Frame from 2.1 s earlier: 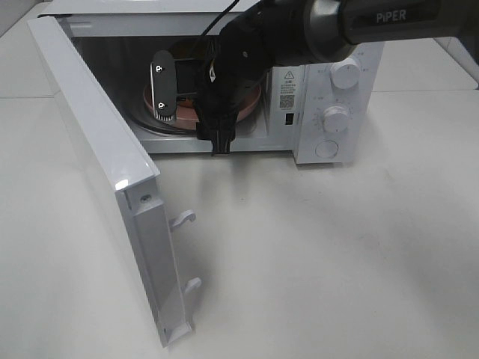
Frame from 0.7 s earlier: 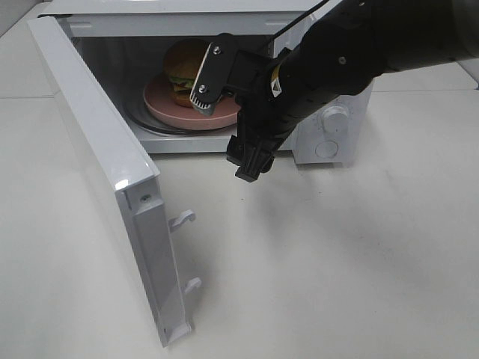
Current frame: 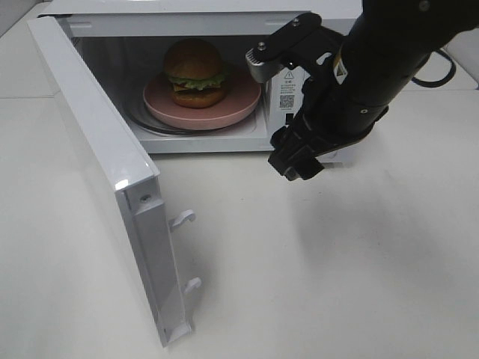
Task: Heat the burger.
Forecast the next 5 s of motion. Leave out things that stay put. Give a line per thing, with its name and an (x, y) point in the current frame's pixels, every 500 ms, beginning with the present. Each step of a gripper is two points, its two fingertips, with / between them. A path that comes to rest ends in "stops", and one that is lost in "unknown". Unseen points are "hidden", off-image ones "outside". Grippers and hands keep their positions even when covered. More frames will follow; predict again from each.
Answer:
right gripper: (274, 142)/(283, 132) (330, 158)/(340, 145) (392, 179)/(402, 165) (474, 221)/(478, 214) outside outside outside outside outside outside outside

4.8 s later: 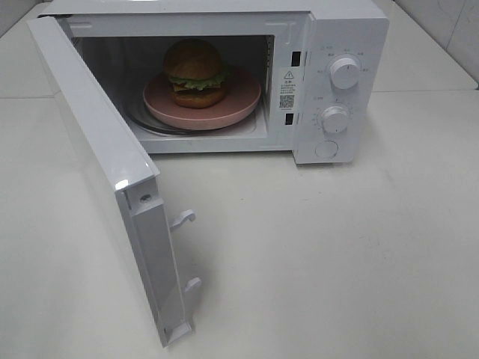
white microwave door: (106, 172) (106, 172) (106, 172) (106, 172) (106, 172) (106, 172) (113, 167) (147, 141) (180, 116) (181, 100) (181, 97)
left gripper: outside outside outside outside outside outside (62, 105)/(62, 111) (110, 101)/(110, 108) (159, 97)/(159, 104) (207, 81)/(208, 88) (251, 80)/(252, 87)

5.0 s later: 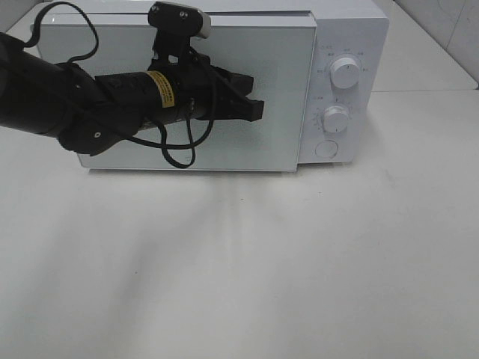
left gripper: (251, 80)/(252, 87) (266, 78)/(269, 83) (286, 74)/(289, 79) (312, 85)/(316, 90) (268, 110)/(274, 117) (224, 135)/(232, 143) (88, 124)/(143, 138) outside outside outside outside

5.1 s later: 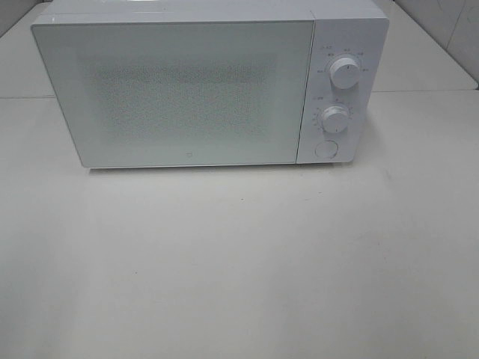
right gripper: outside outside outside outside outside outside outside (410, 73)/(422, 64) (381, 89)/(408, 85) (353, 104)/(395, 107) (333, 113)/(382, 116)

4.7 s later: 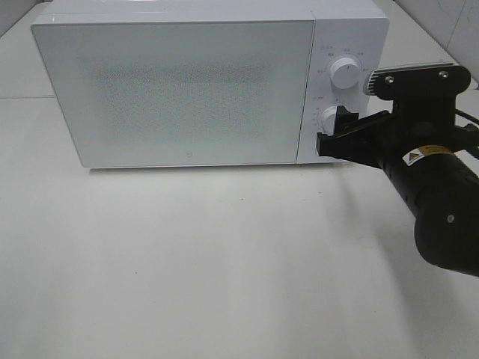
right gripper: (341, 110)/(389, 115) (327, 115)/(377, 117) (315, 117)/(366, 118) (307, 114)/(359, 115) (302, 114)/(354, 114) (301, 117)/(350, 117) (313, 115)/(349, 116) (321, 113)/(349, 117) (328, 106)/(344, 128) (339, 105)/(330, 132) (339, 105)/(330, 132)

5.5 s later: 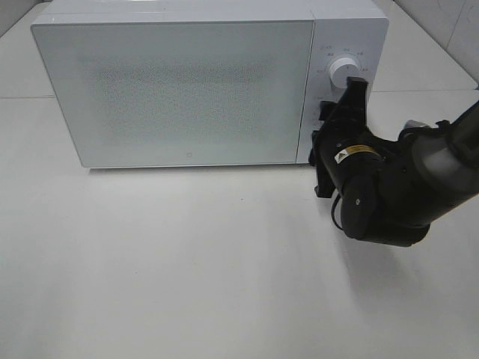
right gripper: (326, 105)/(317, 138) (314, 88)/(309, 135) (299, 96)/(315, 136) (269, 137)/(290, 122) (278, 171)/(300, 133) (342, 181)/(368, 131) (421, 197)/(458, 156) outside outside outside outside

